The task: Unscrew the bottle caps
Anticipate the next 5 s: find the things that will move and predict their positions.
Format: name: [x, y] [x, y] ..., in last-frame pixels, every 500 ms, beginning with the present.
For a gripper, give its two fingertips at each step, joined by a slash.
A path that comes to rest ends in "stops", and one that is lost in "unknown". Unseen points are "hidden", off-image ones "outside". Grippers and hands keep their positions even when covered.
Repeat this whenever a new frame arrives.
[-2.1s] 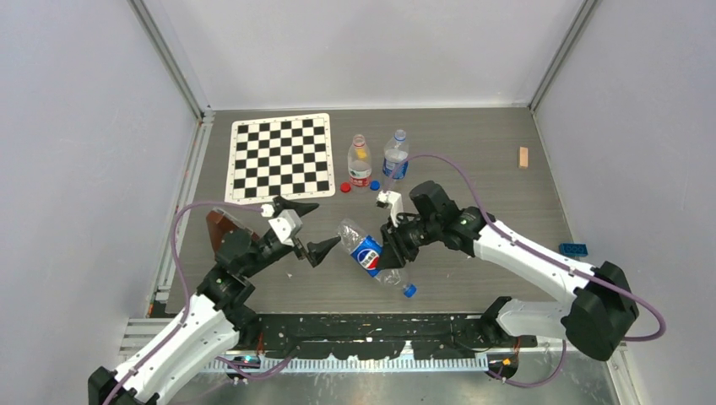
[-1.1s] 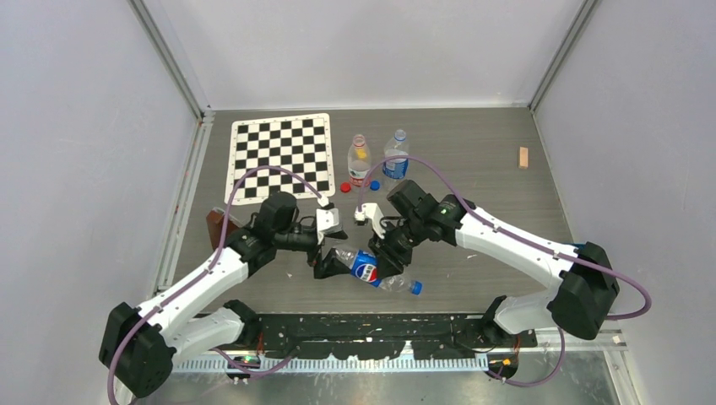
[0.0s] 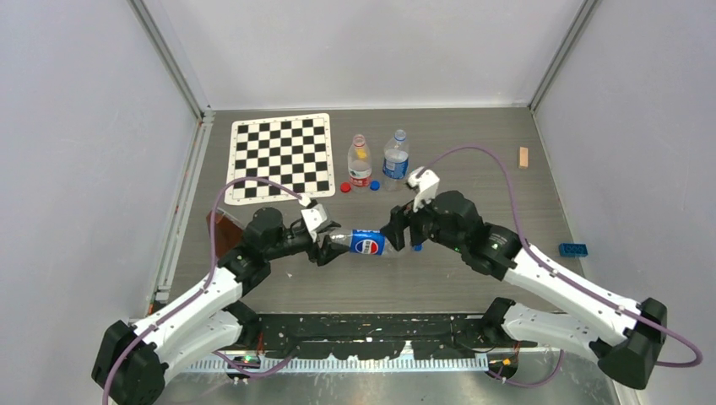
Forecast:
clear Pepsi bottle: [370, 242] [365, 217] [362, 212] [361, 215] [360, 238] [354, 253] [347, 251] [344, 251] [335, 253] [338, 259] [338, 261]
blue bottle cap: [417, 245] [411, 206] [407, 200] [404, 198] [389, 207] [378, 215] [370, 214] [371, 214] [371, 226] [377, 238] [378, 241]
robot's left gripper: [341, 227]/[349, 246] [333, 210]/[345, 226] [331, 208]/[345, 224] [328, 203]/[349, 229] [344, 212]/[359, 241] [366, 220]/[377, 248] [364, 226]/[372, 241] [360, 224]/[370, 241] [355, 230]/[362, 250] [362, 240]/[365, 261] [361, 239]/[365, 260]
robot's right gripper: [382, 229]/[404, 215] [411, 195]/[426, 205] [403, 188]/[411, 199] [401, 188]/[407, 195] [387, 195]/[397, 195] [371, 210]/[381, 207] [366, 211]/[375, 208] [365, 212]/[381, 207] [387, 208]/[400, 207] [375, 229]/[382, 228] [374, 238]/[379, 237]

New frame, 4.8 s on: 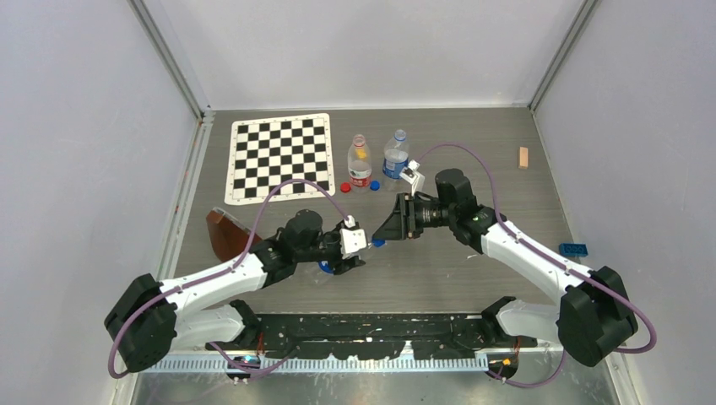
clear Pepsi bottle: [338, 261] [338, 261] [338, 266] [338, 278] [335, 267] [341, 266] [343, 271] [341, 267] [337, 252] stops
blue bottle cap: [378, 241] [377, 241] [378, 246] [378, 259] [378, 255] [382, 254] [384, 258] [381, 251] [375, 231] [373, 222] [373, 224]
robot's left gripper: [361, 240]/[365, 261] [360, 240]/[364, 260] [363, 246]/[366, 267] [362, 264]/[362, 283] [358, 251]/[361, 274] [358, 254]/[360, 267] [361, 262]/[362, 270] [359, 255]/[361, 263] [352, 233]/[356, 241] stops
robot's right gripper: [374, 237]/[379, 236] [374, 239]/[379, 237] [378, 246]/[382, 241] [378, 262]/[380, 255] [378, 258]/[380, 251] [381, 256]/[384, 249] [384, 262]/[386, 253] [384, 259]/[388, 245] [382, 222]/[396, 214] [372, 218]/[384, 218] [369, 219]/[375, 219]

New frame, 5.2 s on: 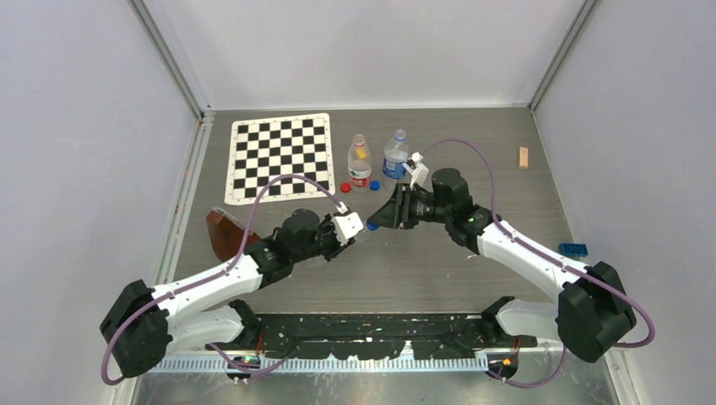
clear Pepsi bottle: [335, 247] [339, 264] [339, 267] [333, 246] [329, 244] [333, 251] [343, 267] [342, 263] [338, 254] [336, 246] [335, 246]
blue bottle cap: [373, 225] [375, 244] [374, 248] [369, 225] [367, 223] [370, 230] [378, 246] [377, 242] [374, 233] [371, 225] [370, 225]
robot's left gripper: [349, 231]/[354, 239] [356, 254]/[358, 262] [357, 260]/[358, 268] [349, 235]/[352, 243] [346, 228]/[350, 237] [348, 232]/[352, 240] [359, 255]/[361, 264] [362, 263]/[363, 271] [356, 238]/[359, 247] [351, 232]/[355, 241] [350, 231]/[354, 240]
robot's right gripper: [369, 221]/[375, 220] [374, 244]/[377, 239] [376, 253]/[379, 243] [371, 220]/[385, 213] [365, 222]/[373, 221] [367, 226]/[373, 224] [377, 248]/[381, 242] [380, 257]/[384, 246] [385, 230]/[398, 220] [372, 224]/[384, 220] [368, 223]/[379, 221]

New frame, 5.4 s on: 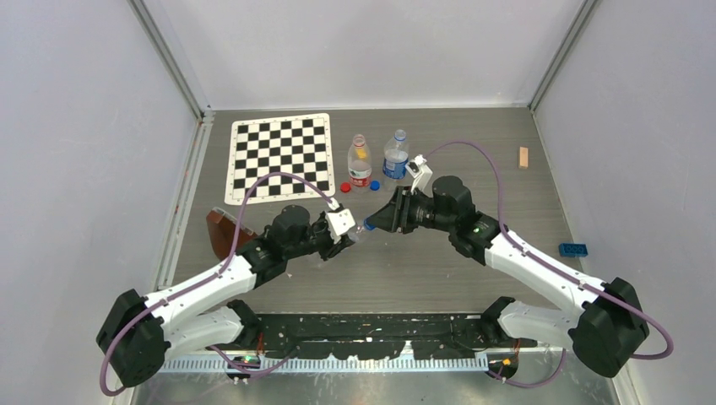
clear Pepsi bottle: [335, 246] [341, 262] [344, 273] [345, 261] [340, 250] [337, 245] [337, 245] [338, 254] [346, 266] [337, 248] [333, 243]
blue bottle cap: [369, 225] [374, 240] [377, 249] [379, 237] [377, 227] [374, 222] [373, 222] [375, 232] [381, 245] [372, 227] [368, 221]
robot's left gripper: [350, 231]/[354, 240] [354, 247]/[357, 255] [360, 268]/[360, 276] [363, 248]/[365, 257] [354, 234]/[358, 243] [350, 228]/[355, 236] [350, 227]/[354, 236] [356, 242]/[359, 252] [362, 259]/[363, 267] [350, 235]/[354, 244] [348, 228]/[352, 237]
robot's right gripper: [368, 221]/[374, 220] [370, 234]/[376, 231] [376, 254]/[379, 248] [374, 235]/[385, 226] [375, 215]/[389, 213] [371, 216]/[385, 216] [370, 217]/[377, 217] [374, 234]/[380, 230] [381, 249]/[386, 243] [380, 226]/[394, 220] [370, 217]/[384, 216]

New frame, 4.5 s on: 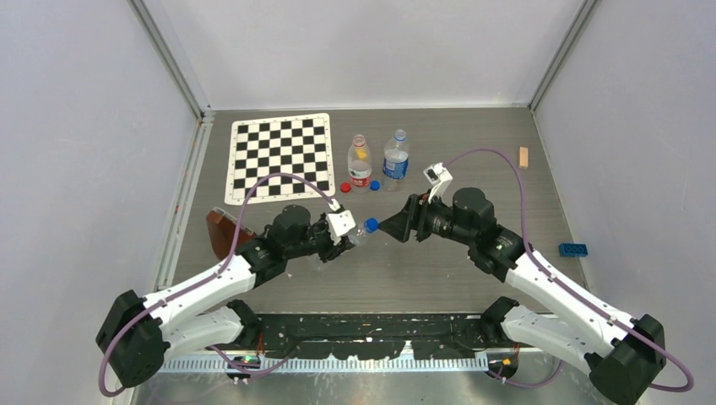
robot's left gripper: [350, 234]/[354, 243] [347, 228]/[352, 237] [348, 227]/[352, 236] [348, 227]/[352, 236] [347, 227]/[352, 236] [349, 230]/[354, 239] [353, 239]/[357, 248] [361, 252]/[363, 260] [359, 239]/[362, 247] [353, 233]/[357, 242] [352, 232]/[356, 241]
robot's right gripper: [380, 225]/[394, 219] [370, 217]/[383, 217] [367, 214]/[377, 215] [368, 216]/[374, 216] [367, 219]/[378, 218] [370, 221]/[376, 220] [372, 227]/[378, 225] [378, 238]/[383, 233] [377, 233]/[389, 225] [371, 219]/[384, 217] [369, 219]/[373, 218]

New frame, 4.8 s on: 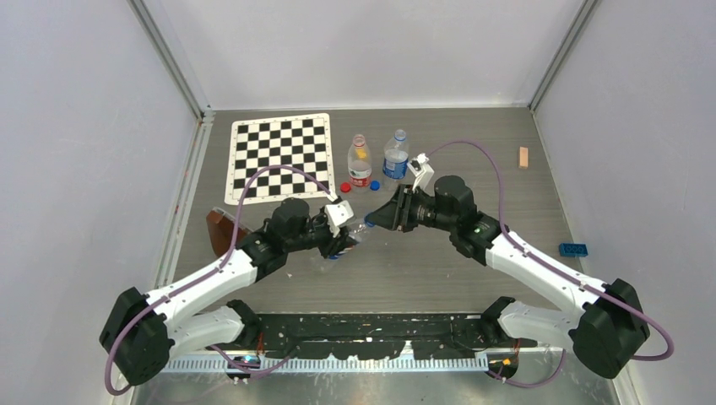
clear Pepsi bottle: [340, 246] [348, 257] [344, 257] [342, 243] [340, 233] [340, 234] [343, 231] [346, 234] [349, 239] [363, 217] [375, 202]
blue bottle cap: [370, 222] [378, 233] [391, 224] hidden hidden [404, 211] hidden hidden hidden hidden hidden
robot's left gripper: [352, 232]/[355, 240] [361, 245]/[362, 254] [355, 246]/[357, 254] [344, 223]/[349, 231] [345, 220]/[349, 228] [345, 220]/[350, 228] [347, 215]/[352, 222] [350, 219]/[355, 226] [353, 222]/[359, 231] [338, 205]/[358, 228] [325, 201]/[349, 222]
robot's right gripper: [368, 218]/[374, 218] [378, 236]/[381, 228] [389, 227]/[393, 217] [399, 215]/[407, 215] [397, 204]/[413, 207] [400, 196]/[417, 200] [388, 194]/[404, 192] [364, 212]/[379, 206] [353, 207]/[361, 204] [366, 192]/[376, 188] [375, 176]/[386, 173]

